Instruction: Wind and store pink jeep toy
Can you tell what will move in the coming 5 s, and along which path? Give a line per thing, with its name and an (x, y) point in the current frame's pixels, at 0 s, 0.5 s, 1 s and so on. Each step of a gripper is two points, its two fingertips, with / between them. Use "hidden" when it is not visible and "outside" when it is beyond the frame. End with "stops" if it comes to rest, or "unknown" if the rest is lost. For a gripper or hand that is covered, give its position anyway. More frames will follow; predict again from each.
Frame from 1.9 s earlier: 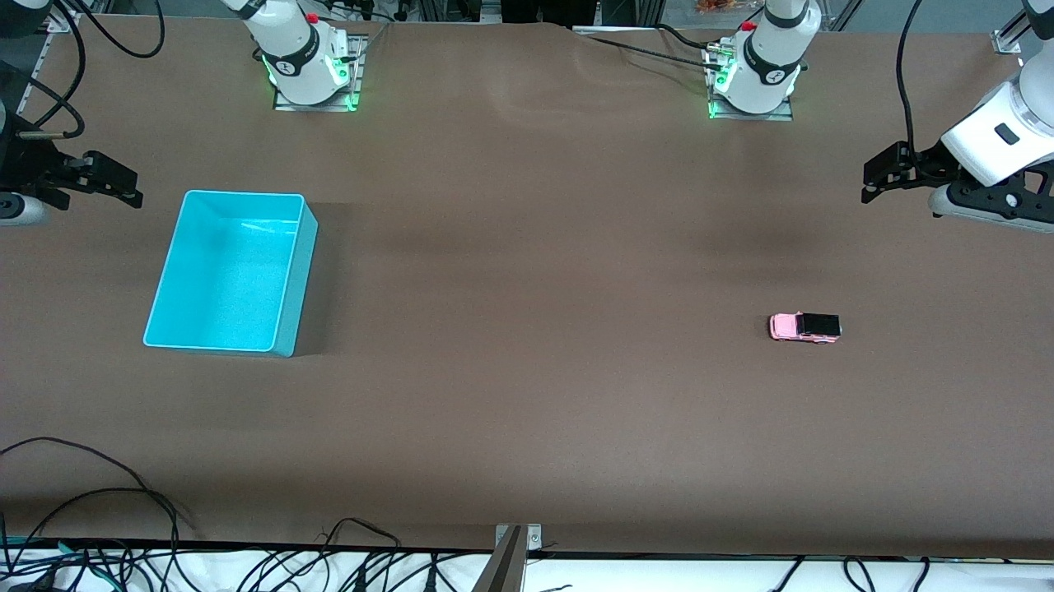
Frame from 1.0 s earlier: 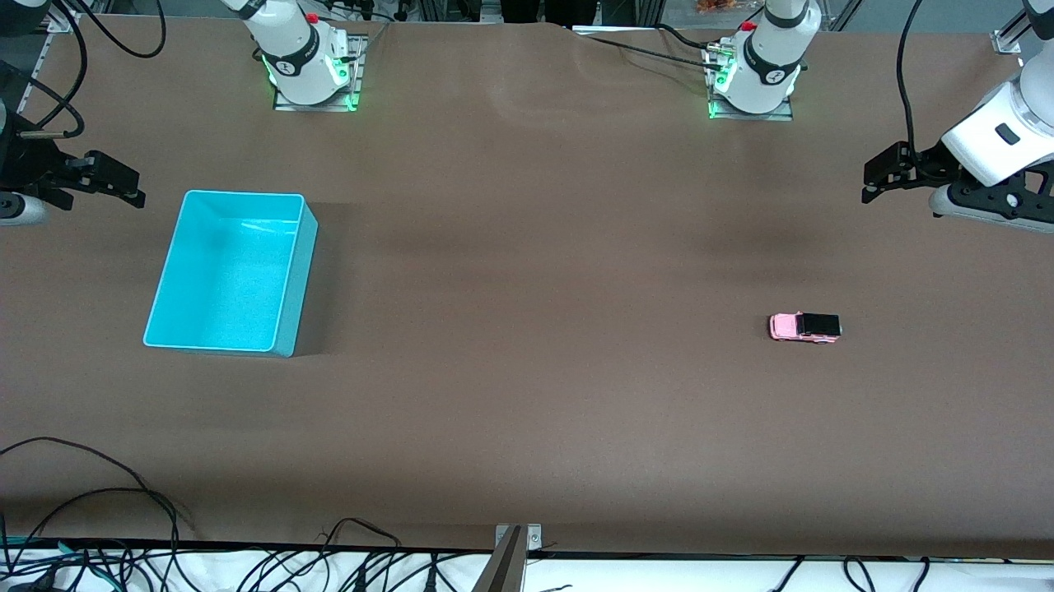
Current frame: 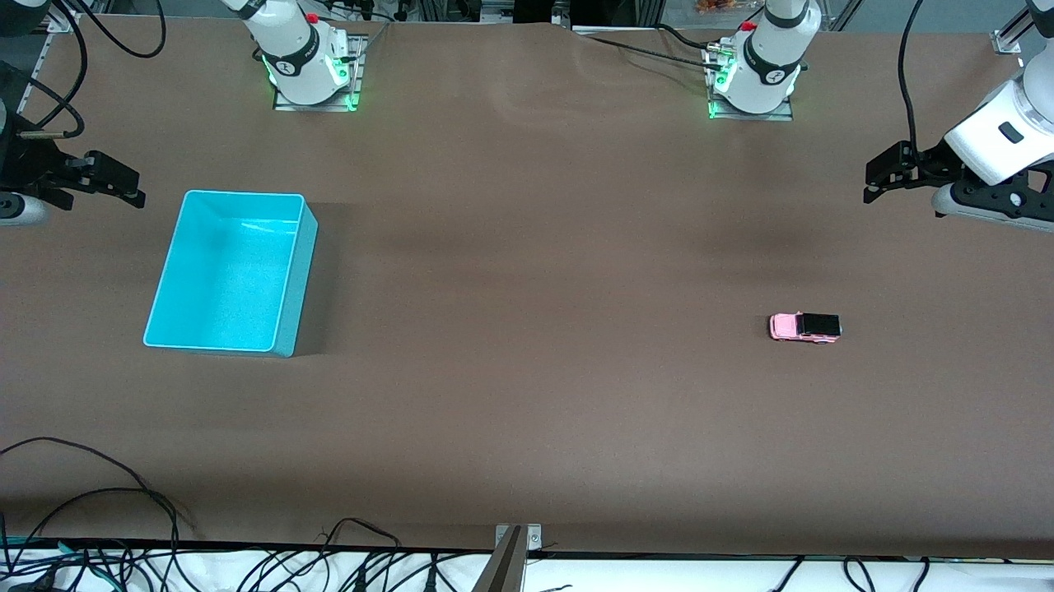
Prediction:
robot's left gripper: (868, 196)/(934, 210) (869, 196)/(934, 210) (870, 197)/(935, 210) (866, 209)/(930, 221) (869, 211)/(930, 236) (871, 241)/(918, 281) (863, 272)/(889, 320) (835, 286)/(850, 332) (819, 304)/(824, 347) (815, 307)/(819, 349) (810, 317)/(812, 340)

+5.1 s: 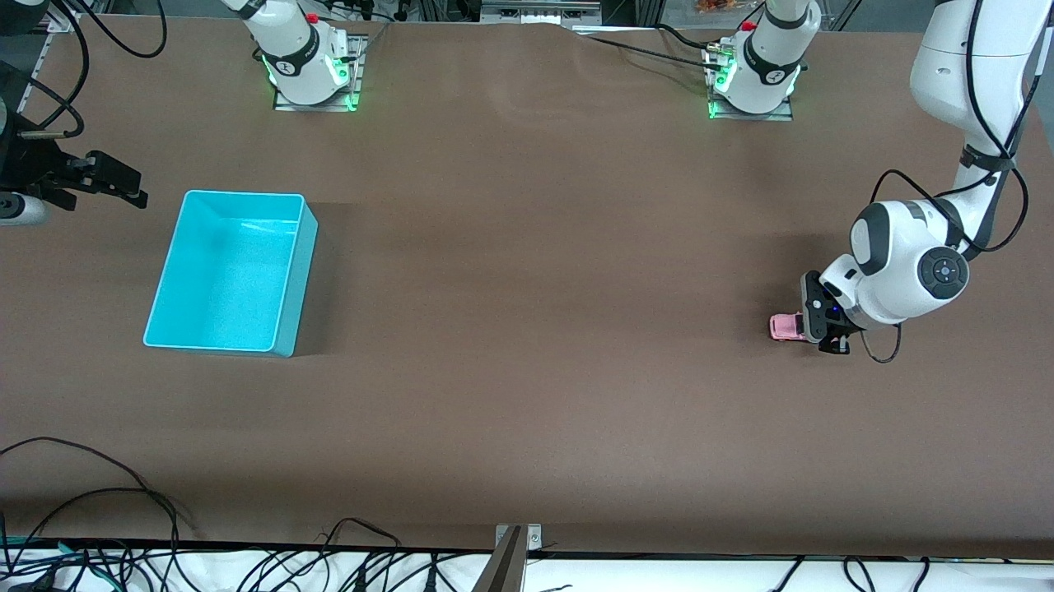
pink jeep toy: (805, 327) (805, 327) (836, 327) (876, 326) (896, 326) (903, 325) (886, 324) (825, 319) (731, 312) (621, 304) (513, 295)
robot's left gripper: (810, 317)/(812, 340) (810, 317)/(812, 340) (840, 316)/(843, 339) (885, 317)/(887, 339) (906, 316)/(909, 338) (914, 316)/(918, 339) (940, 314)/(945, 359) (959, 295)/(974, 344) (951, 272)/(980, 321) (919, 244)/(961, 288) (878, 232)/(929, 267)

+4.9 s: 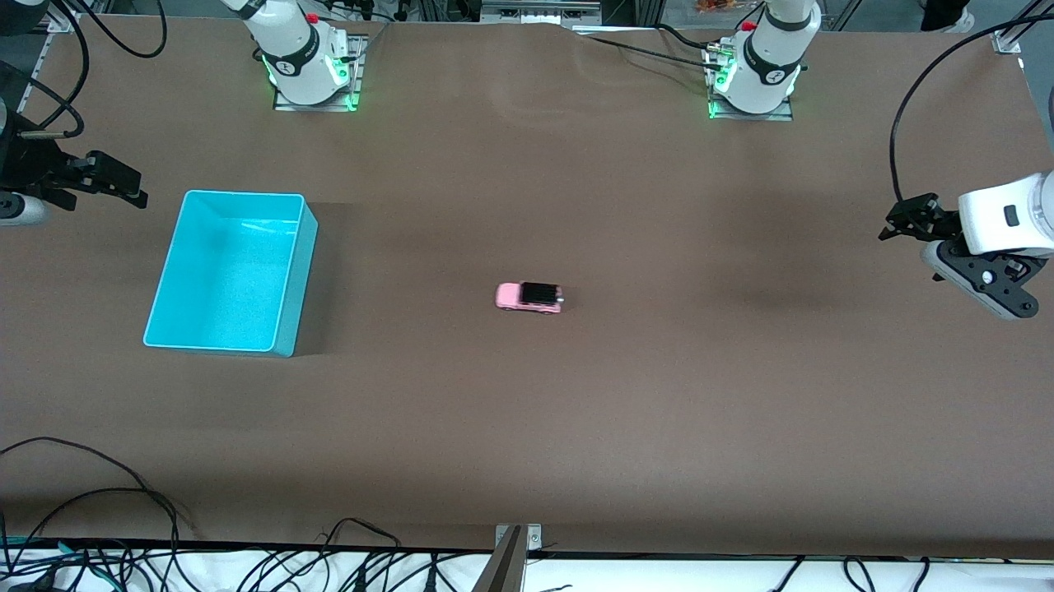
pink jeep toy: (529, 296) (450, 289) (371, 282) (338, 280) (338, 280) (338, 280) (338, 280) (338, 280) (338, 280) (341, 281) (349, 284)
robot's left gripper: (885, 234)/(934, 272) (872, 226)/(927, 255) (869, 217)/(926, 244) (876, 218)/(939, 240) (883, 205)/(951, 222) (862, 198)/(932, 207) (866, 197)/(935, 204) (868, 195)/(937, 202) (863, 194)/(930, 200) stops
robot's right gripper: (76, 204)/(141, 202) (76, 204)/(141, 202) (76, 204)/(141, 202) (77, 203)/(142, 201) (119, 226)/(180, 210) (208, 269)/(246, 226) (274, 301)/(293, 254) (311, 295)/(322, 252) (326, 291)/(336, 251) (334, 287)/(339, 264) (344, 295)/(348, 273)

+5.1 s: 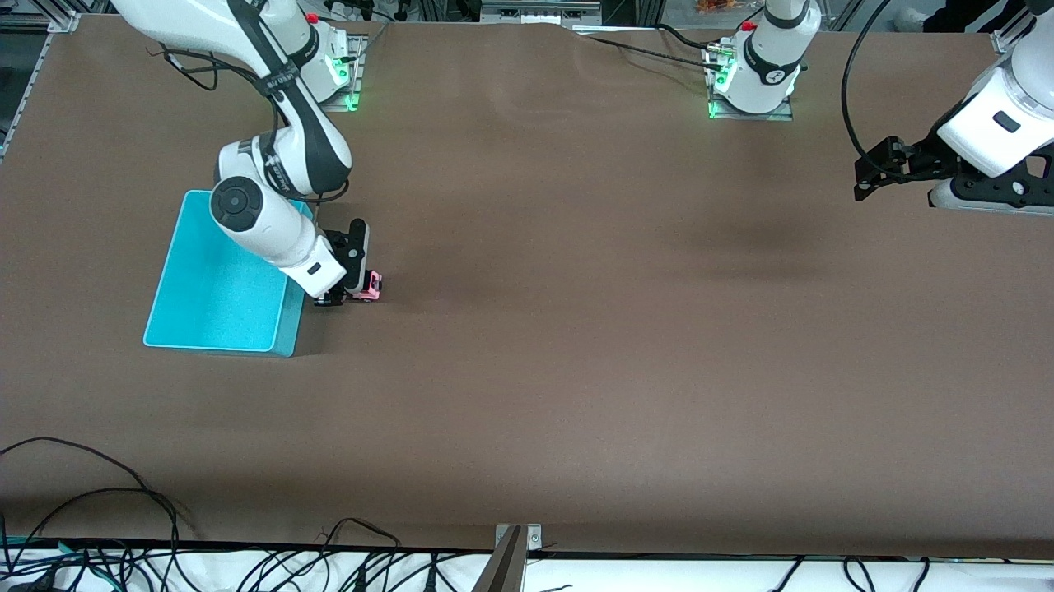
pink jeep toy: (351, 285) (288, 263) (222, 242) (240, 245) (253, 243) stops
robot's right gripper: (345, 296)/(348, 273) (273, 275)/(279, 249) (211, 253)/(216, 227) (236, 257)/(239, 234) (247, 254)/(250, 232) (242, 267)/(249, 226) (190, 280)/(213, 235) (124, 267)/(177, 239) (53, 222)/(121, 216) (40, 183)/(108, 181) (46, 160)/(113, 156)

